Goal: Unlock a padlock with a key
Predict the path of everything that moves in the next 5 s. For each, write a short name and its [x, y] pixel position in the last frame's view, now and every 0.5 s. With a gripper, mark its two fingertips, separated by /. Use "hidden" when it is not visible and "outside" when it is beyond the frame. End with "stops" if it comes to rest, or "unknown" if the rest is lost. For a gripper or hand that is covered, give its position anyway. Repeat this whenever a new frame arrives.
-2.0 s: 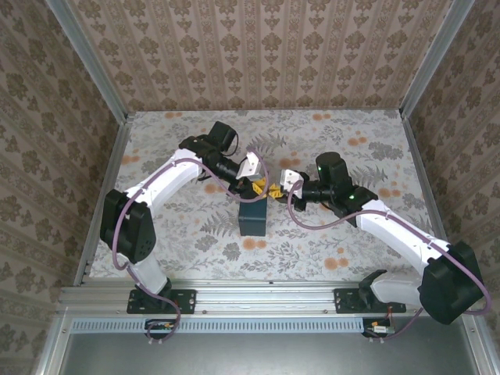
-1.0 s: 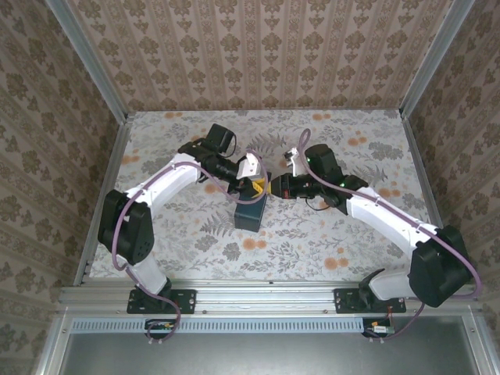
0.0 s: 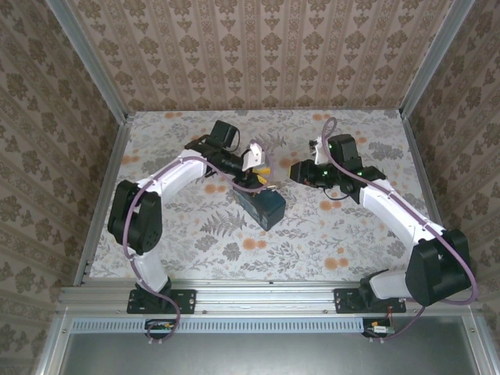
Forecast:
robot's left gripper: [270, 173]/[270, 184] [262, 155]/[267, 165] [231, 164]/[243, 167] [230, 170]/[241, 172] [232, 171]/[243, 173] [231, 171]/[242, 173] [234, 174]/[244, 176] [243, 174]/[252, 177] [256, 173]/[261, 185] [266, 168]/[267, 181] [268, 171]/[268, 177]
robot's right gripper: [288, 173]/[293, 175] [274, 183]/[280, 178] [271, 185]/[273, 173] [274, 185]/[273, 170] [272, 187]/[270, 173] [270, 189]/[268, 181] [269, 187]/[269, 182] [268, 179]/[271, 180] [267, 170]/[270, 174] stops

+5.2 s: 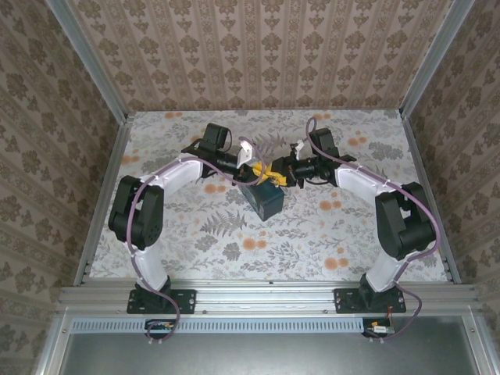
dark blue box: [261, 191] [261, 191] [262, 191] [262, 192] [264, 192] [265, 191] [265, 191] [263, 190] [261, 189] [255, 186] [248, 184]
small brass padlock: [273, 180] [273, 180] [274, 181] [274, 182] [274, 181] [272, 180] [267, 180] [265, 180] [262, 177] [255, 174] [248, 172]
small keys on a ring: hidden hidden hidden hidden [266, 184] [263, 184] [258, 184] [257, 183] [254, 182] [248, 179] [240, 176]
robot's left gripper: [268, 172]/[268, 177] [269, 174]/[269, 176] [268, 176]/[268, 178] [268, 178]/[268, 178] [269, 177]/[269, 177] [266, 171]/[266, 175] [257, 163]/[258, 169] [251, 155]/[255, 161] [239, 145]/[245, 150] [243, 149]/[248, 153] [243, 150]/[246, 152]
robot's right gripper: [267, 173]/[270, 178] [267, 173]/[269, 177] [274, 166]/[278, 173] [277, 169]/[283, 169] [274, 176]/[281, 171] [278, 177]/[286, 167] [275, 185]/[282, 175] [276, 183]/[278, 178] [270, 180]/[275, 175] [263, 179]/[268, 174] [255, 177]/[260, 173]

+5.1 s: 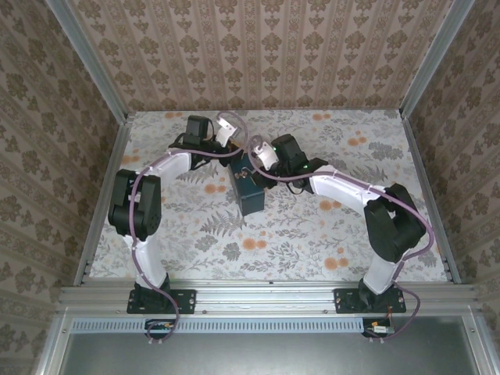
dark blue box: [246, 184] [243, 182] [245, 188] [246, 190] [246, 190] [242, 188] [231, 183] [220, 177] [215, 175] [218, 175] [215, 171]
small brass padlock: [246, 171] [242, 170] [243, 173] [278, 179] [320, 186] [345, 190] hidden hidden hidden [348, 187] [348, 187]
small keys on a ring: [238, 176] [235, 174] [237, 179] [271, 185] [312, 191] [337, 194] stops
robot's left gripper: [244, 150]/[246, 152] [234, 148]/[239, 149] [232, 155]/[237, 155] [231, 156]/[237, 157] [216, 148]/[224, 148] [216, 188]/[226, 188] [231, 186]/[238, 184] [223, 173]/[229, 171] [204, 169]/[212, 168] [220, 158]/[229, 158] [256, 185]/[264, 187]
robot's right gripper: [253, 175]/[258, 171] [249, 174]/[254, 171] [249, 176]/[255, 174] [260, 167]/[266, 166] [323, 179]/[329, 181] [343, 179]/[357, 187] [278, 186]/[283, 187] [239, 195]/[244, 195] [244, 185]/[252, 185] [265, 163]/[279, 163] [319, 153]/[334, 156]

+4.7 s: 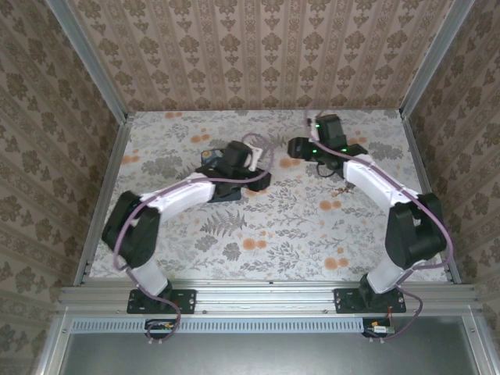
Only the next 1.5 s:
dark blue box: [220, 176] [205, 167] [170, 160] [170, 160]
robot's left gripper: [260, 175]/[268, 177] [225, 180]/[233, 180] [194, 169]/[218, 168] [141, 192]/[168, 186]
robot's right gripper: [291, 147]/[306, 148] [317, 156]/[333, 159] [313, 160]/[338, 162] [333, 177]/[360, 177]

